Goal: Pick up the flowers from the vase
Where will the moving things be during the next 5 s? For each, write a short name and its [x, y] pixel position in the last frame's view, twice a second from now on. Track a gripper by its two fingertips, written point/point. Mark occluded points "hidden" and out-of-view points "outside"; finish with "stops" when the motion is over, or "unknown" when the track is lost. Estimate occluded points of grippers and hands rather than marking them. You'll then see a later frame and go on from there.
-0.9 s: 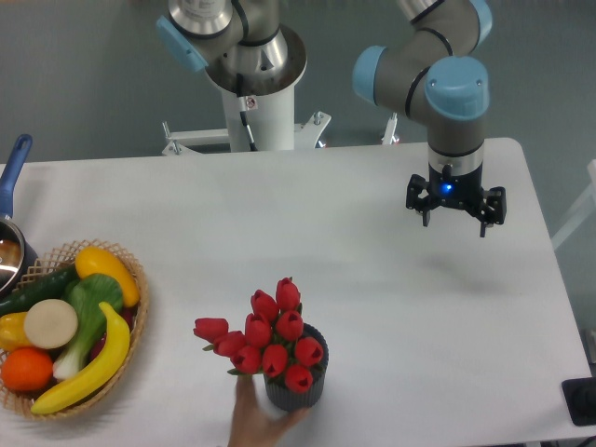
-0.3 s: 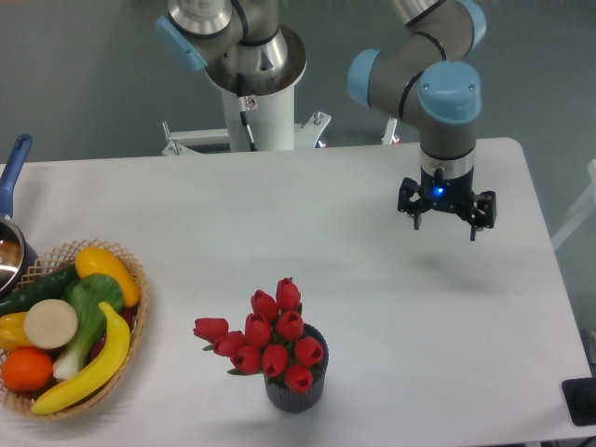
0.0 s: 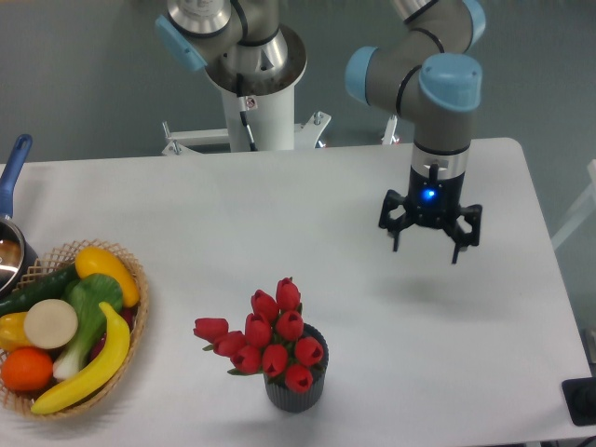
red tulip bouquet: [271, 341] [271, 341] [271, 341] [271, 341] [273, 346] [275, 351] [278, 345] [274, 327] [265, 317] [280, 301] [337, 250]
gripper: [450, 261]/[396, 250] [393, 295]/[338, 271] [350, 324]/[298, 290] [319, 337]/[270, 298] [313, 364]/[265, 321] [285, 358]/[284, 357] [292, 346]/[292, 346] [285, 329]/[285, 329] [275, 328]/[275, 328] [280, 320]/[280, 320] [326, 273]/[326, 273]

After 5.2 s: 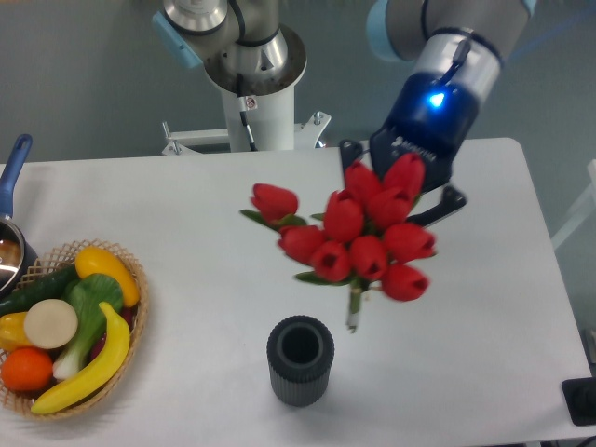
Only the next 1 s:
red tulip bouquet: [356, 233] [439, 240] [479, 252]
gripper: [357, 257]/[357, 257] [455, 250]/[455, 250] [487, 238]/[487, 238]

